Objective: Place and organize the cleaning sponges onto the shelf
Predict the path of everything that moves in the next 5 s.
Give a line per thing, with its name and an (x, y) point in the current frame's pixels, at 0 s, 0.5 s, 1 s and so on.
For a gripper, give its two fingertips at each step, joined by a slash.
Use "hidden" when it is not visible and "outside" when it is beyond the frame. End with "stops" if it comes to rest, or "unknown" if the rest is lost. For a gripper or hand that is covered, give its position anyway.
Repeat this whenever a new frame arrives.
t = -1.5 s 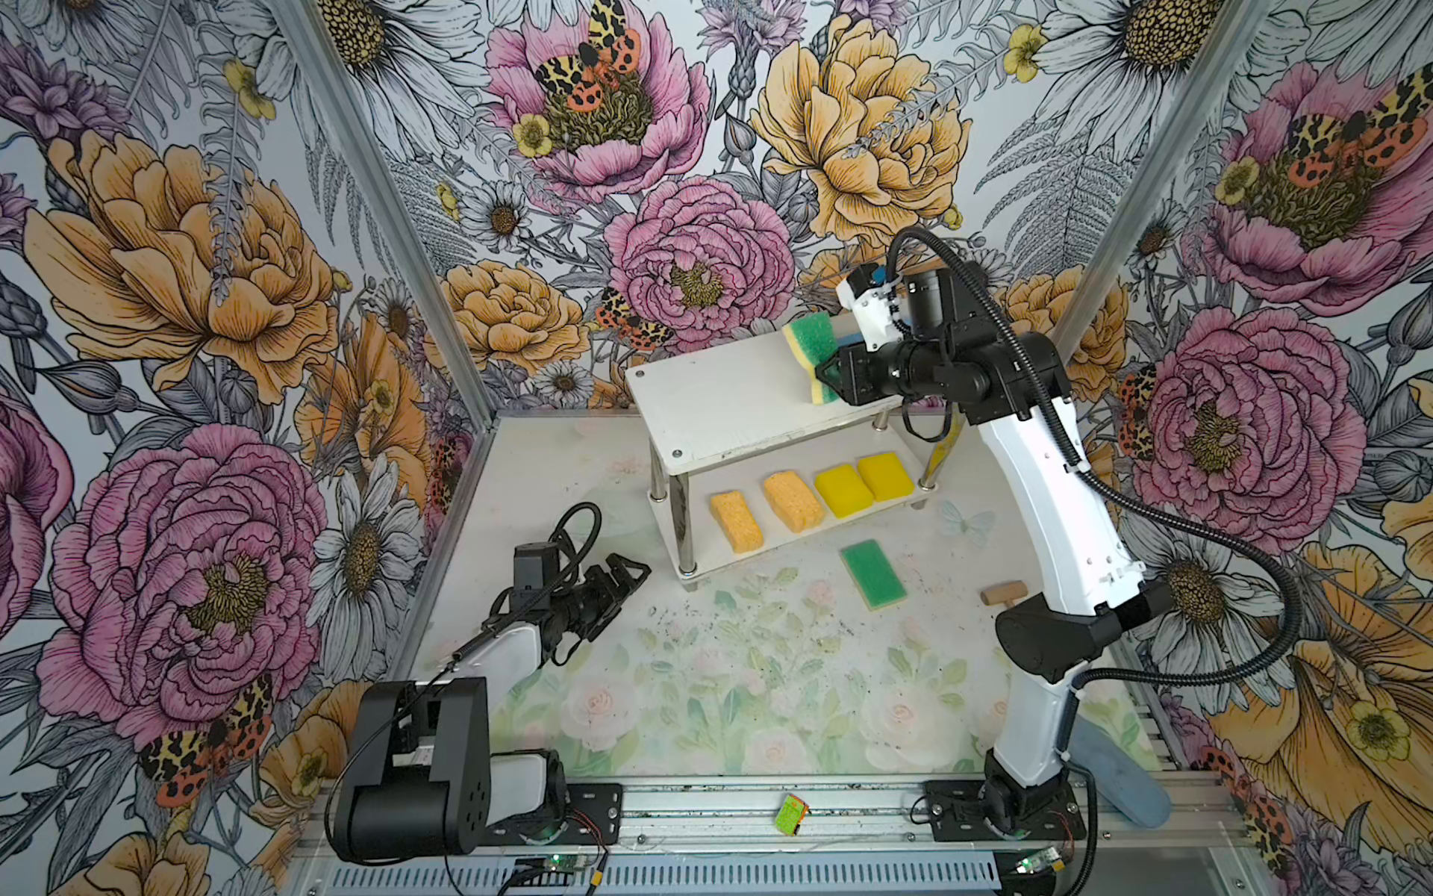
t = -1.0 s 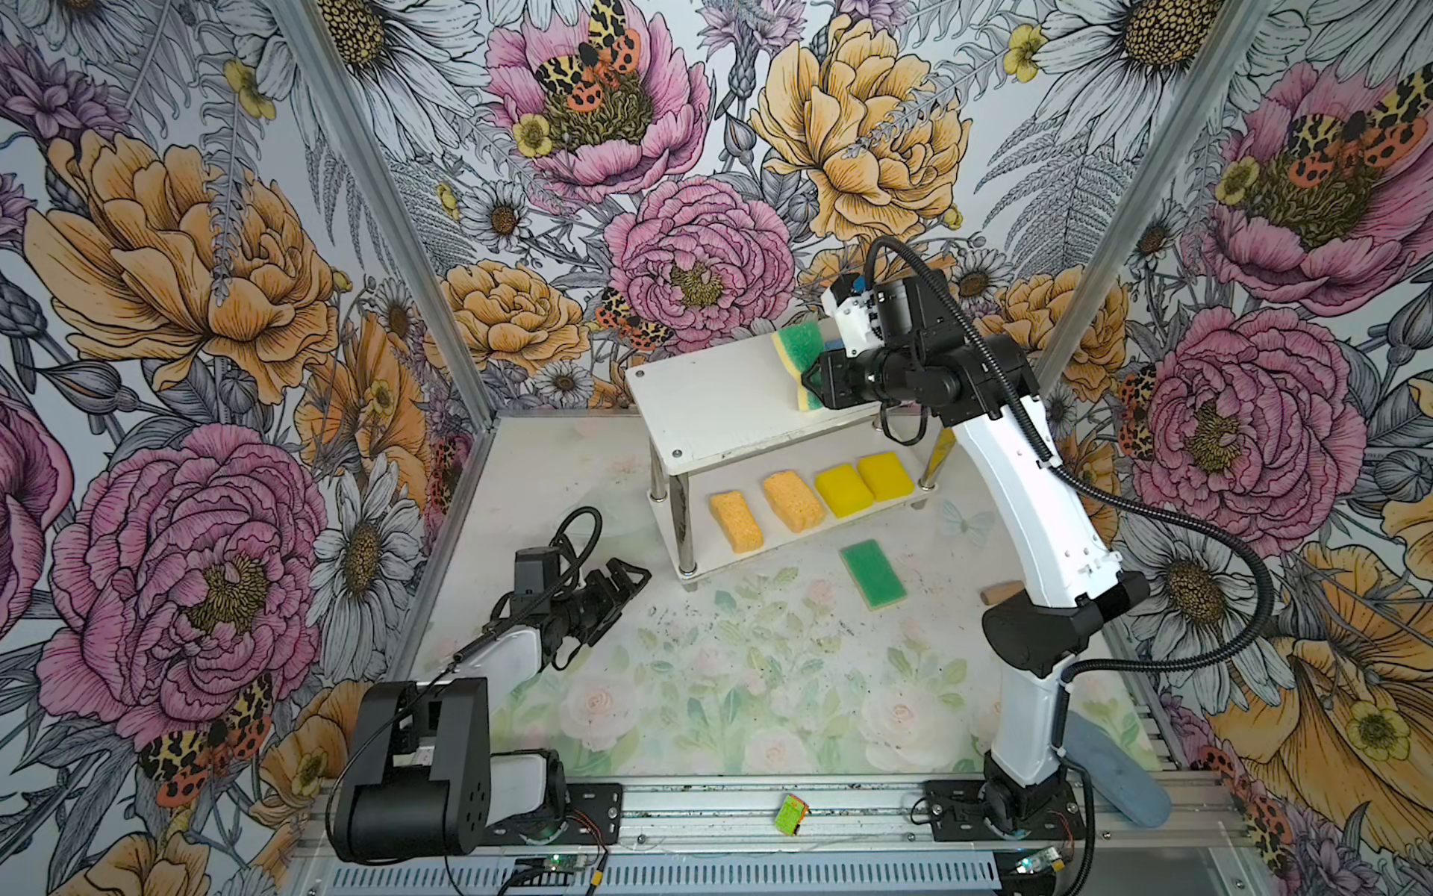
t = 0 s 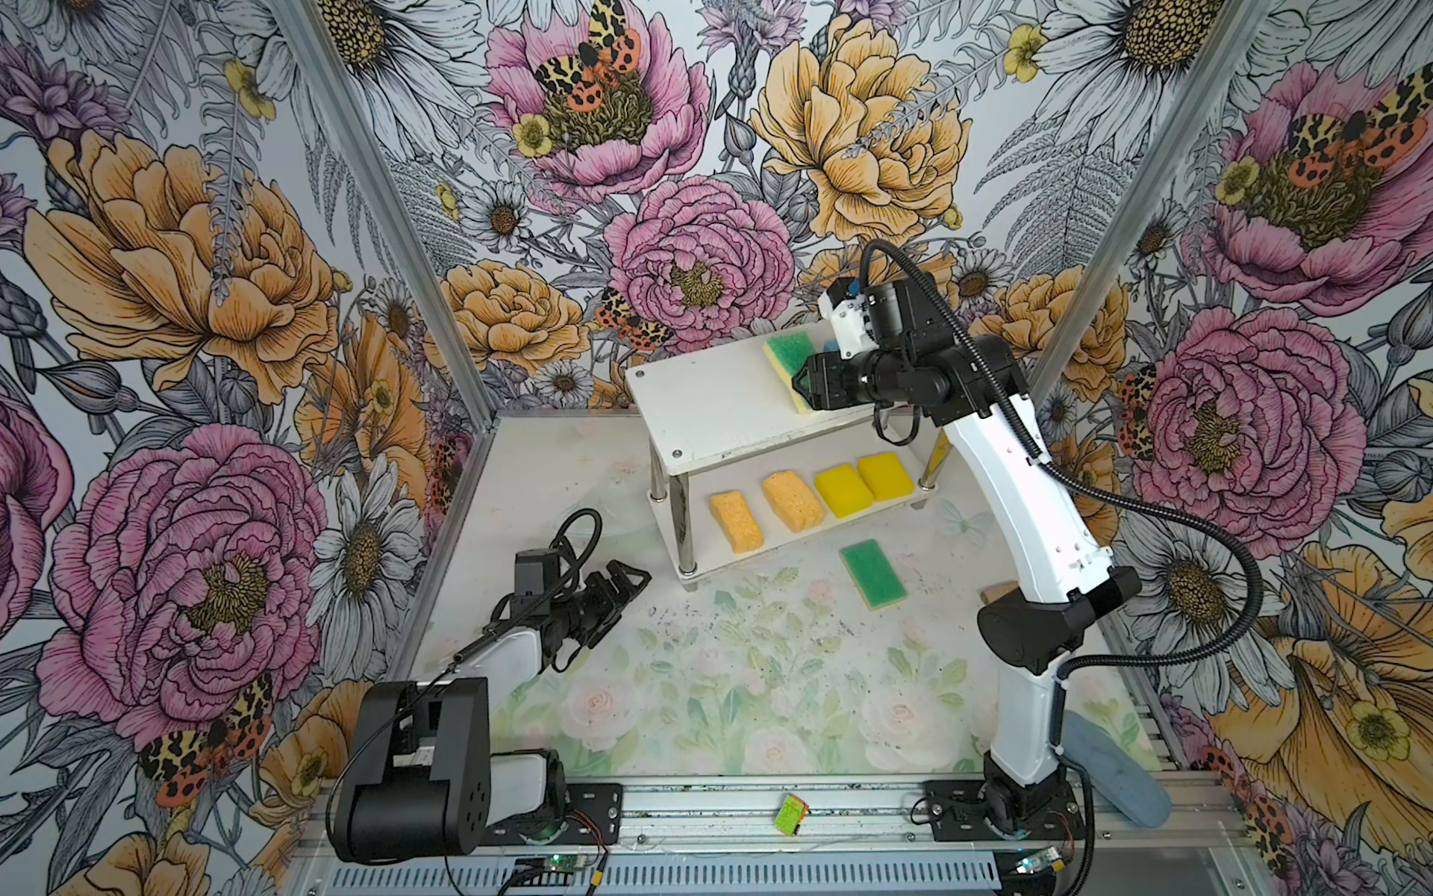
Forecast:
green and yellow sponge: (797, 370) (797, 371) (797, 372) (796, 375) (796, 378) (800, 382) (822, 388) stops
robot's right gripper: (795, 383)/(829, 377) (787, 386)/(827, 379) (786, 385)/(830, 378) (779, 385)/(825, 377) (782, 378)/(835, 366) (791, 404)/(842, 387) (825, 437)/(876, 410) (814, 437)/(858, 416) (807, 431)/(850, 410) (808, 419)/(852, 398) (834, 434)/(888, 406)

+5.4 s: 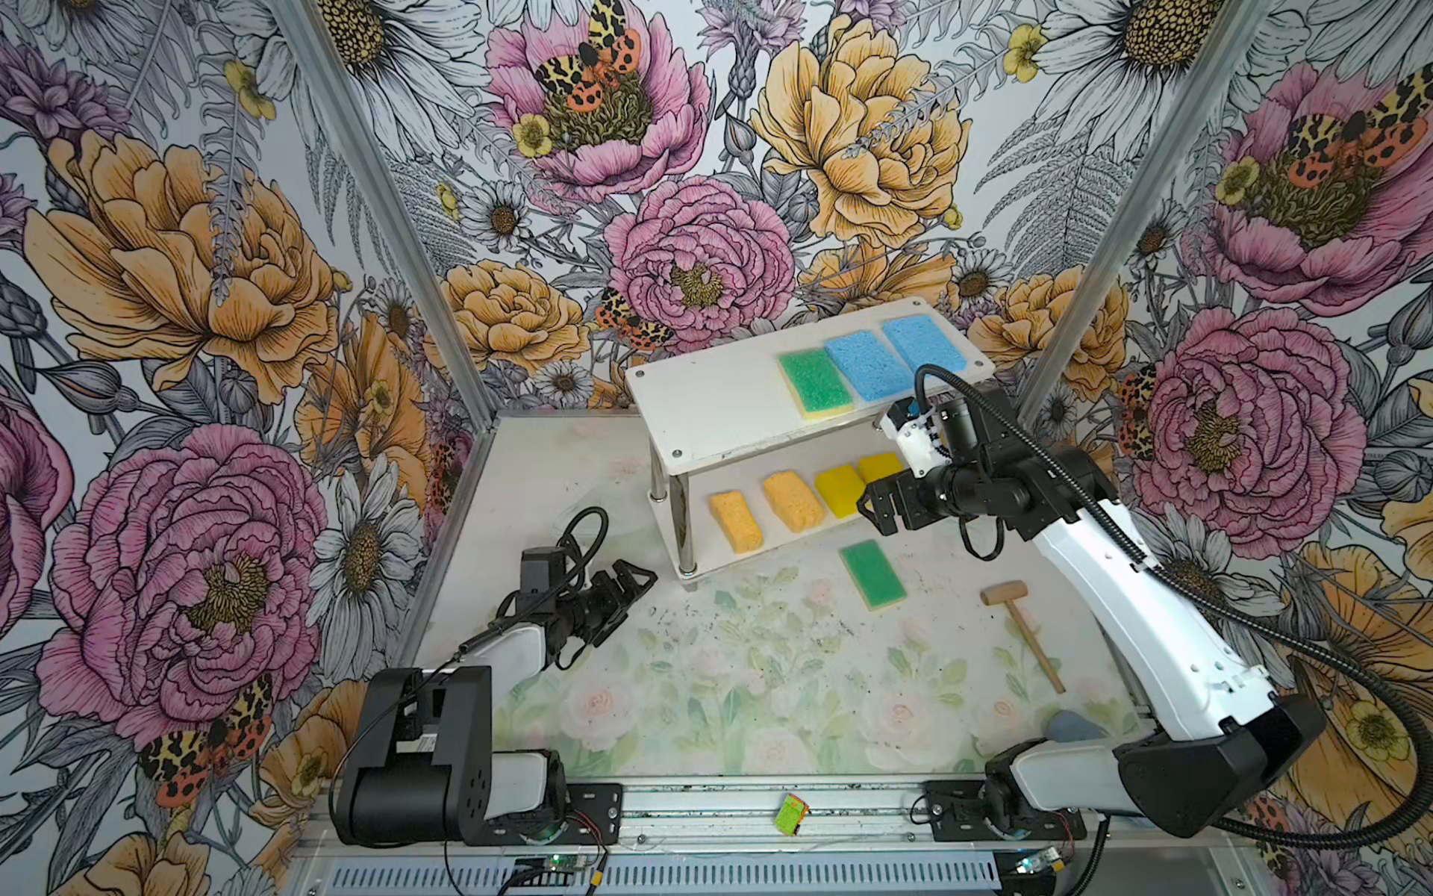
green and yellow sponge: (873, 573) (873, 573) (873, 573) (873, 573) (867, 572) (861, 571) (855, 567) (849, 558) (826, 459) (784, 390) (751, 380)
robot's right gripper: (861, 504)/(917, 482) (875, 571)/(929, 563) (857, 574)/(908, 569) (852, 583)/(902, 580) (845, 592)/(893, 584) (853, 589)/(878, 586) (845, 586)/(863, 585) (841, 582)/(858, 579) (846, 486)/(866, 479) (769, 409)/(792, 402) (745, 408)/(768, 401)

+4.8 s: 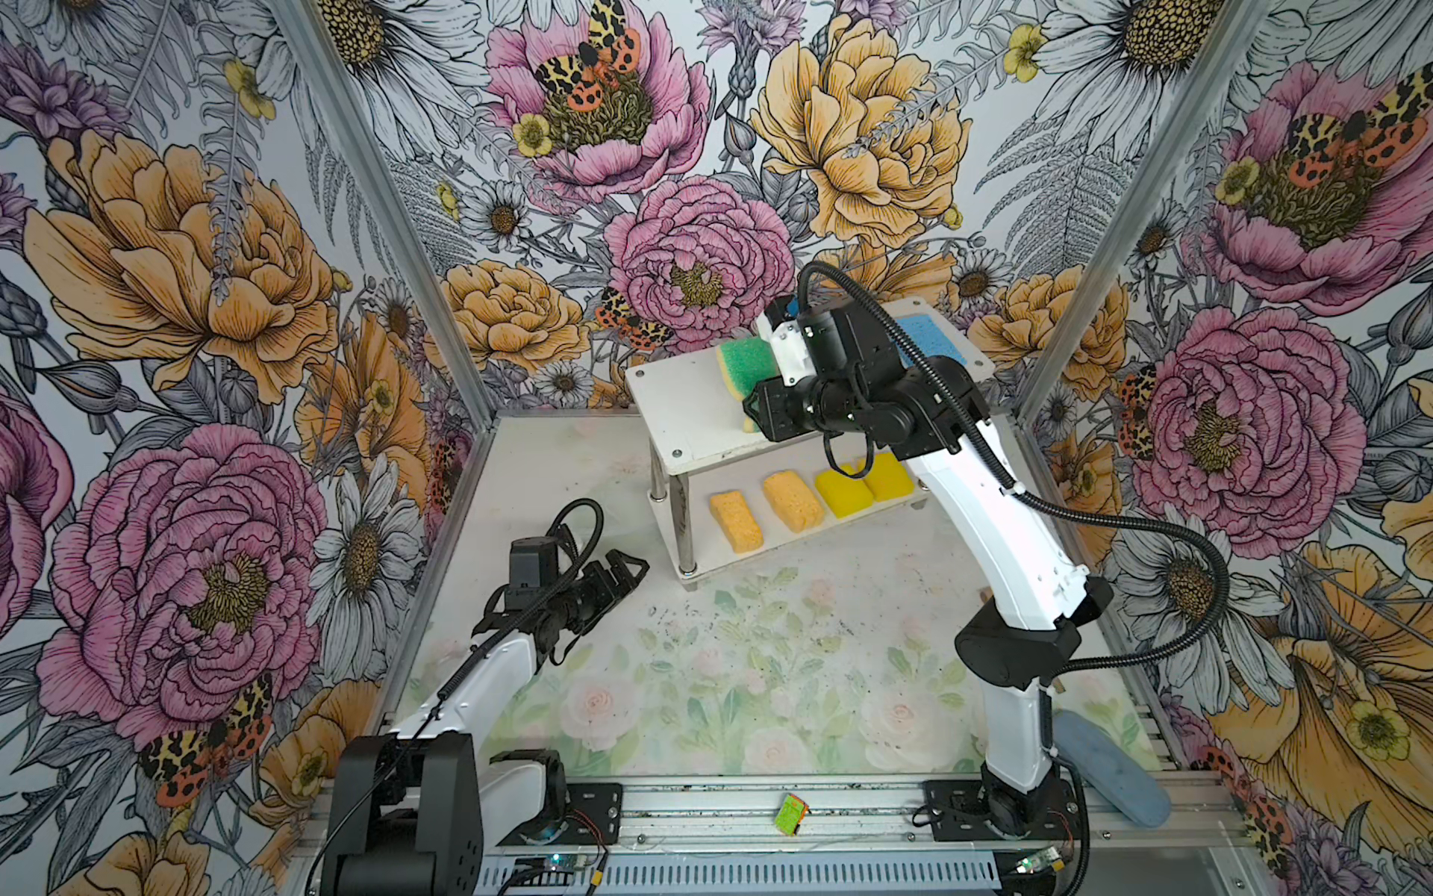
robot's left gripper: (613, 598)/(647, 566) (613, 600)/(647, 568) (614, 601)/(648, 569) (617, 601)/(650, 569) (619, 601)/(653, 569) (620, 594)/(654, 563) (617, 582)/(653, 553) (606, 549)/(651, 531) (573, 509)/(627, 498) (539, 519)/(600, 509) (522, 533)/(580, 521)
robot's right gripper: (747, 405)/(771, 399) (742, 409)/(767, 402) (731, 410)/(767, 400) (728, 409)/(770, 397) (726, 407)/(775, 393) (725, 407)/(778, 390) (743, 399)/(800, 377) (778, 426)/(834, 400) (887, 454)/(942, 446) (913, 499)/(963, 495) (907, 538)/(955, 530)

